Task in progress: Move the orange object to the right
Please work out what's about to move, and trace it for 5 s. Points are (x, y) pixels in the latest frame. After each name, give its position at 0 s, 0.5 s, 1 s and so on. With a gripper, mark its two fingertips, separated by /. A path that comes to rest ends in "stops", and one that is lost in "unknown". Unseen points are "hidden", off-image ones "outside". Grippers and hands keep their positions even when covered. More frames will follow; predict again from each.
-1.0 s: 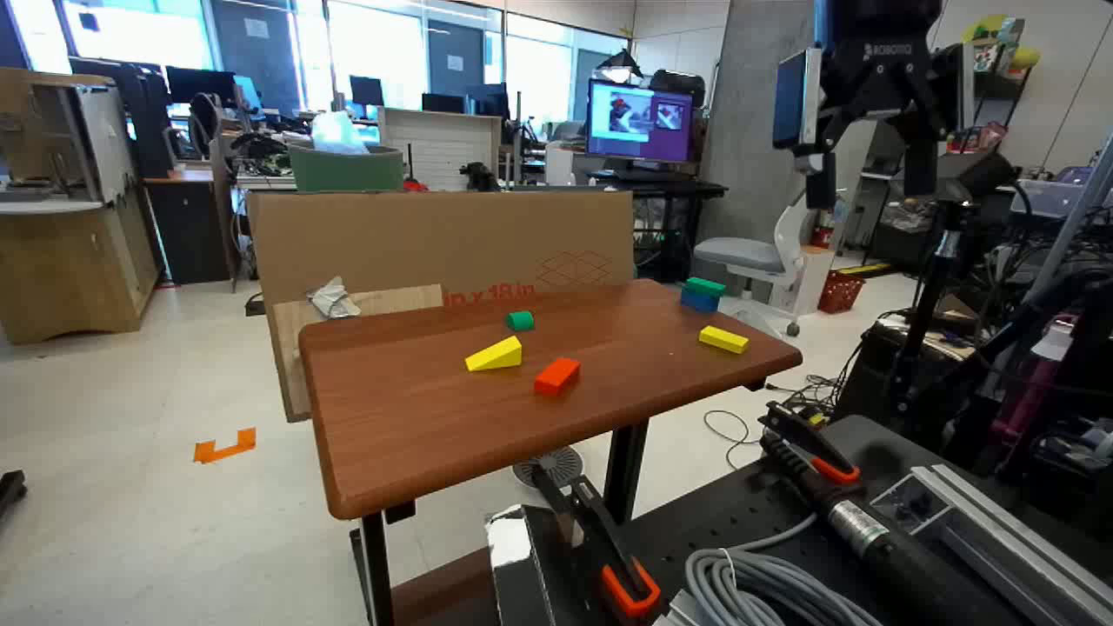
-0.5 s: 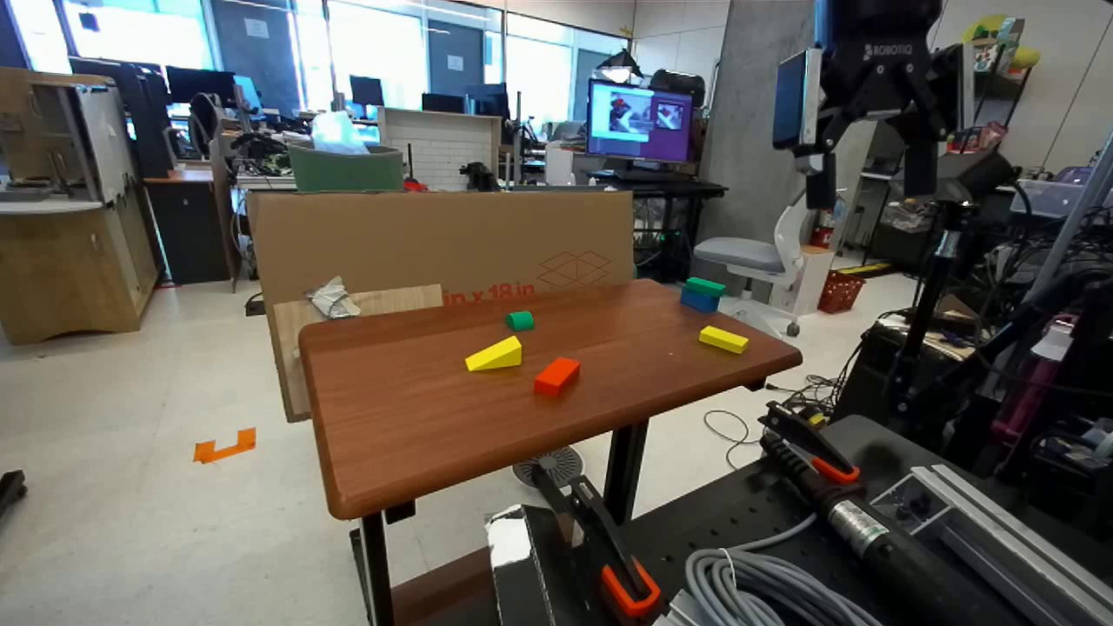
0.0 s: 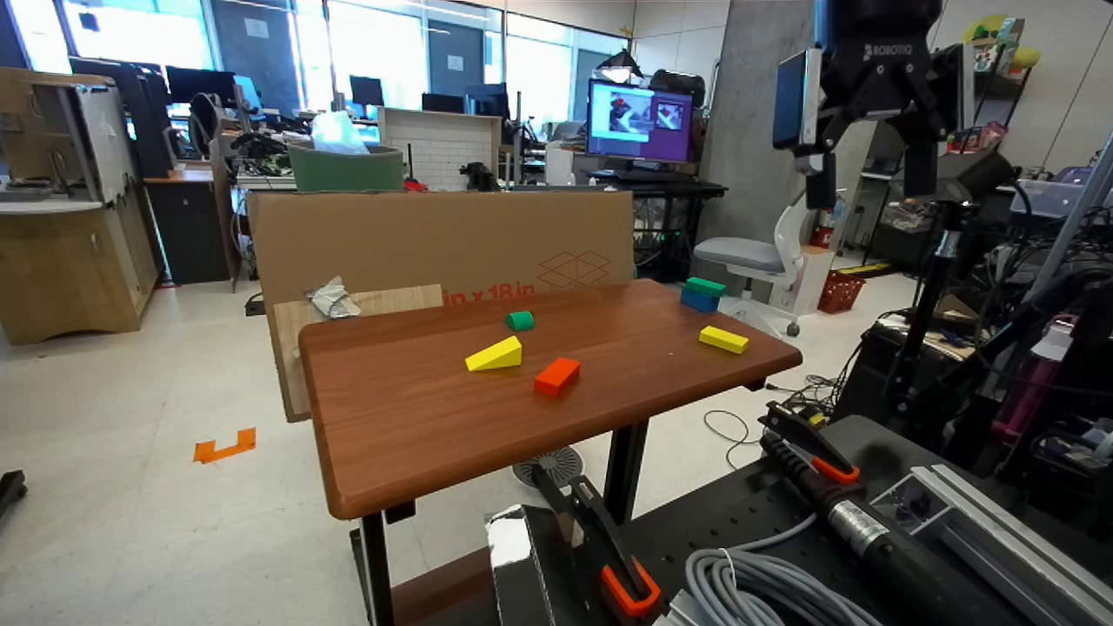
gripper: (919, 194)/(828, 208) (918, 194)/(827, 208) (843, 209)/(747, 217) (723, 239)/(628, 226) (648, 280)/(568, 256) (620, 328)/(546, 306) (617, 354)/(547, 335) (609, 376)/(537, 360) (617, 388)/(547, 374) (604, 390)/(551, 381) (587, 384)/(558, 379)

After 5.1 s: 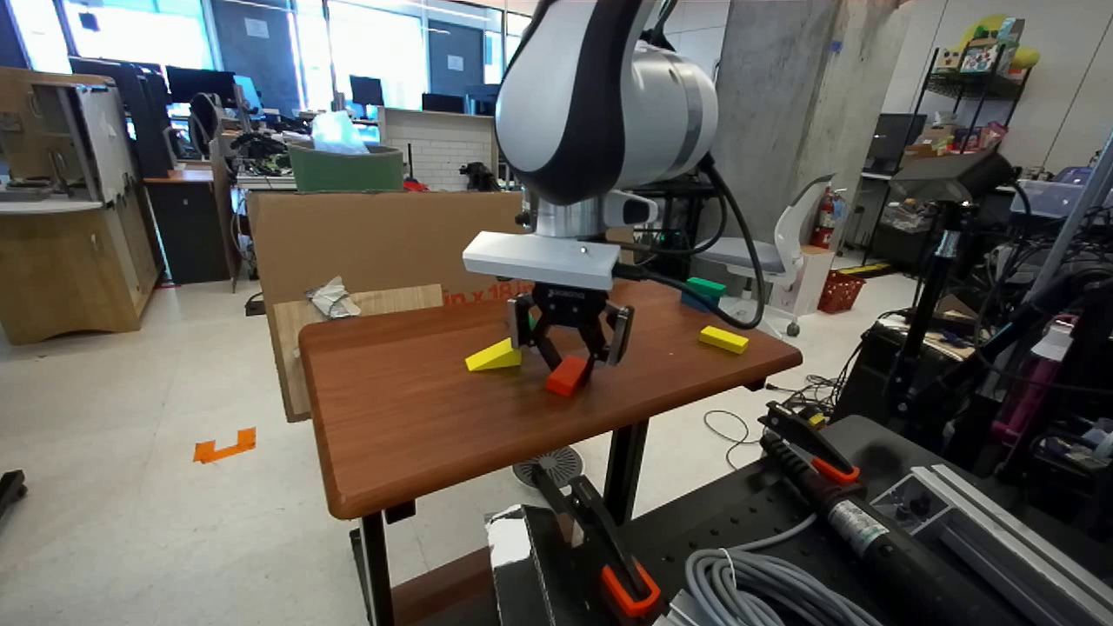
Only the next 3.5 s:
orange rectangular block: (567, 376) (571, 357) (600, 303) (619, 275) (623, 283) (624, 300) (623, 309) (621, 317)
gripper: (586, 383)/(557, 378) (588, 375)/(557, 371) (621, 313)/(591, 310) (639, 280)/(611, 278) (650, 285)/(625, 283) (641, 306)/(618, 304) (640, 321)/(611, 319) (638, 297)/(585, 295)

